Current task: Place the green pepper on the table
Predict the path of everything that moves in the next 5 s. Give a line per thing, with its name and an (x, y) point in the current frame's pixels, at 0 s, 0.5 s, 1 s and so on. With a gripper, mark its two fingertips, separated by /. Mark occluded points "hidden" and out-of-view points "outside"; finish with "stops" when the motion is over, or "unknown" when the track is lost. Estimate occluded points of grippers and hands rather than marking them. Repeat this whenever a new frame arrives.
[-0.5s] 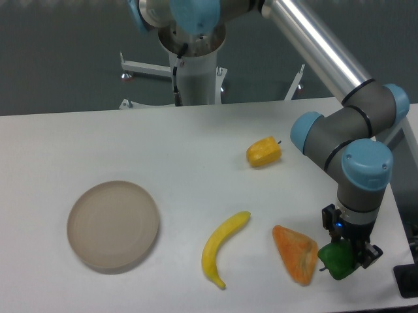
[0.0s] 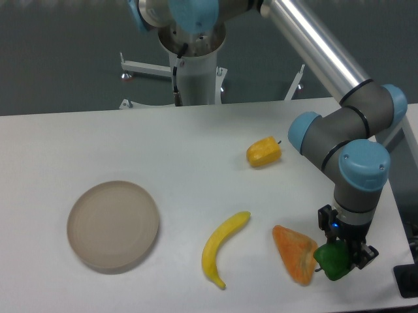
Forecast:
green bell pepper: (334, 260) (302, 233) (271, 206) (239, 185) (220, 177) (213, 175) (212, 175) (212, 177) (213, 178) stops
gripper: (348, 263)/(335, 249) (339, 256)/(326, 242) (290, 212)/(279, 199) (252, 188)/(243, 175) (232, 181)/(224, 169) (223, 179)/(215, 166) (223, 179)/(214, 167) (223, 180)/(214, 167) (223, 182)/(214, 169) (230, 187)/(212, 160) (253, 187)/(233, 161)

